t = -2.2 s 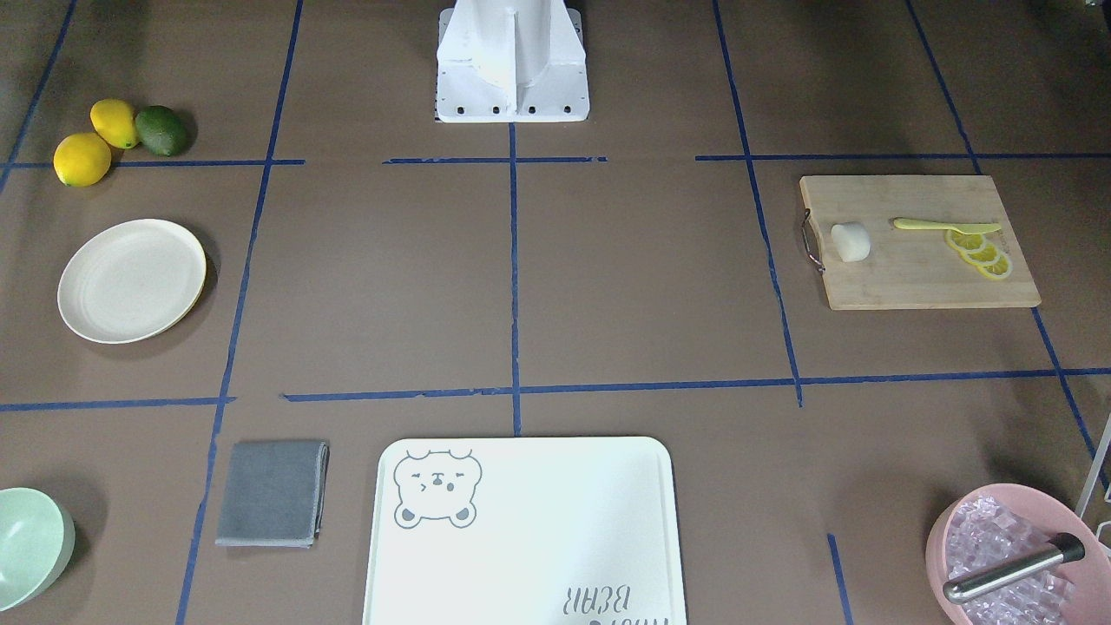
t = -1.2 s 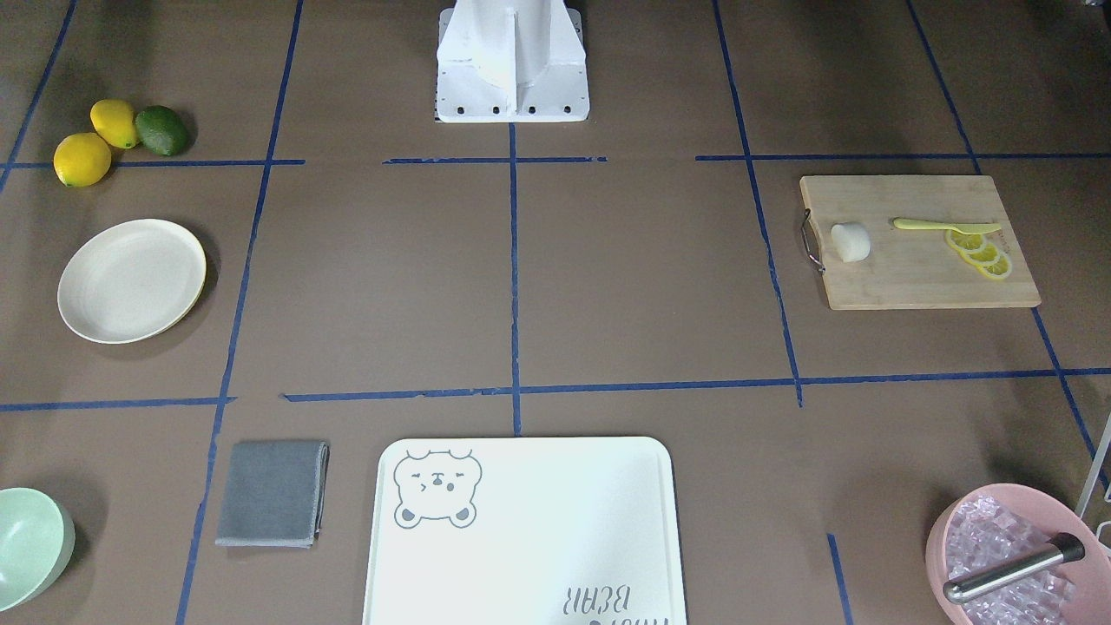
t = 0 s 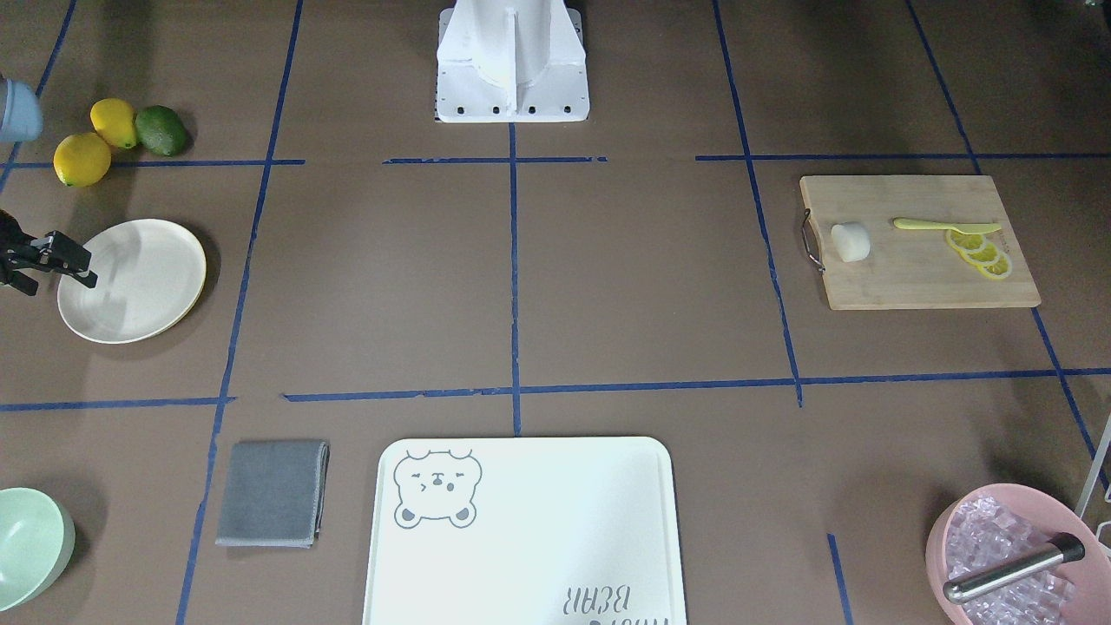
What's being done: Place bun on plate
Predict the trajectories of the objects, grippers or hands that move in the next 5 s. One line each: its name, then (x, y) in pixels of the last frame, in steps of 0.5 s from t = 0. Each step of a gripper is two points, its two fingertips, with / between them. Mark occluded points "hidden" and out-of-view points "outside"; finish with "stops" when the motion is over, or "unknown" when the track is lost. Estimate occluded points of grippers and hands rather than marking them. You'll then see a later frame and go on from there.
round cream plate: (132, 279) (162, 288) (192, 297) (240, 301) (344, 290) (449, 280) (533, 271) stops
robot's right gripper: (90, 282)/(34, 288) (84, 285)/(60, 288) (88, 290)/(85, 290) (179, 312)/(177, 313) (370, 297)/(368, 298) (463, 276)/(460, 276) (467, 270)/(465, 270) (472, 275)/(446, 278) (416, 309)/(356, 310) (206, 307)/(127, 316) outside

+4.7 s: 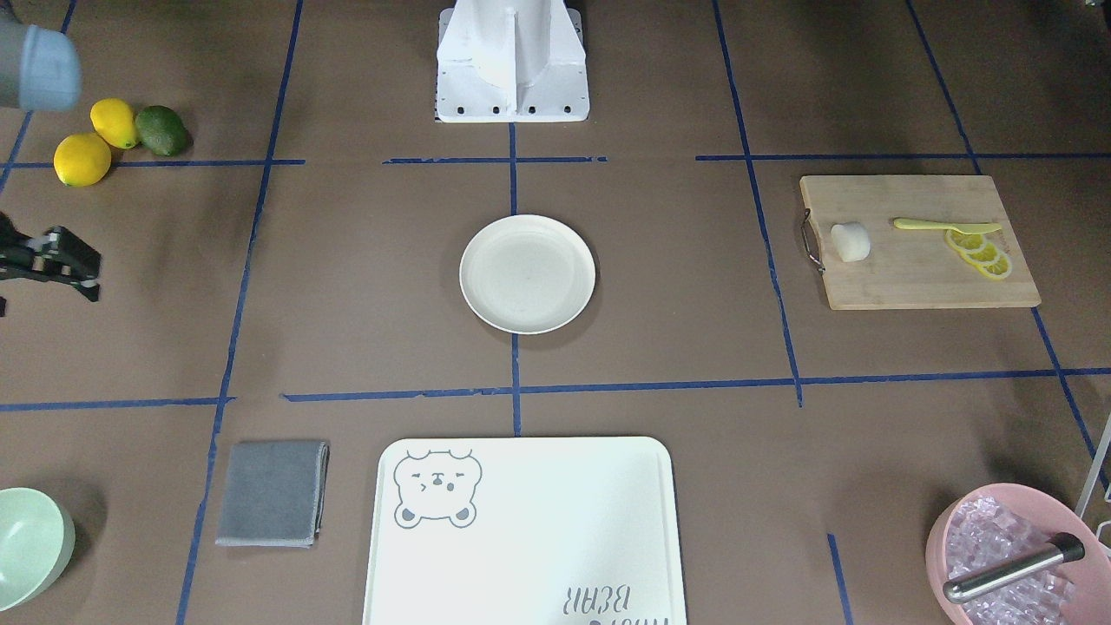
small white bun: (849, 241) (849, 241) (849, 241) (849, 241) (849, 241) (849, 241) (849, 241) (849, 241) (849, 241) (850, 244) (827, 251)
robot's left gripper: outside outside outside outside (1103, 242)/(1038, 226) (990, 234)/(929, 232) (917, 224)/(861, 223) (888, 227)/(834, 227) (876, 244)/(825, 244) (858, 250)/(835, 250) (842, 249)/(821, 248)
robot's right gripper: (94, 294)/(8, 309) outside outside stops

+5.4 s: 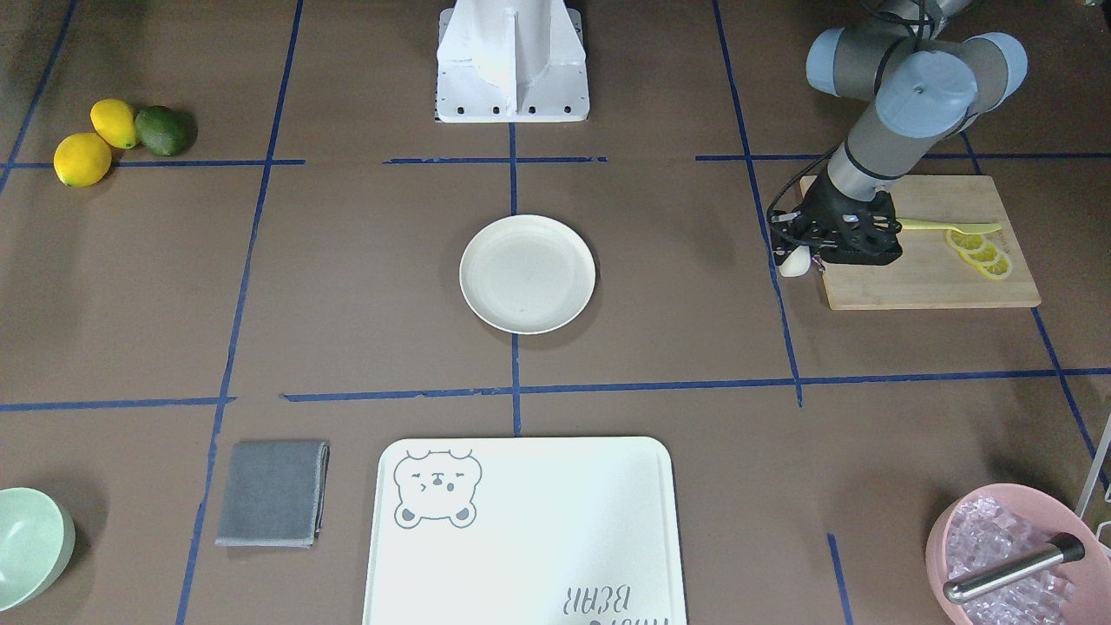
small white bun: (797, 259) (698, 256) (600, 254) (524, 252) stops
robot's left gripper: (799, 264)/(779, 263) (690, 275)/(668, 275) (563, 272)/(541, 273) (534, 256)/(506, 257) (557, 257)/(498, 259) (683, 257)/(619, 251) (971, 262)/(899, 245) outside/(1097, 204) outside stops

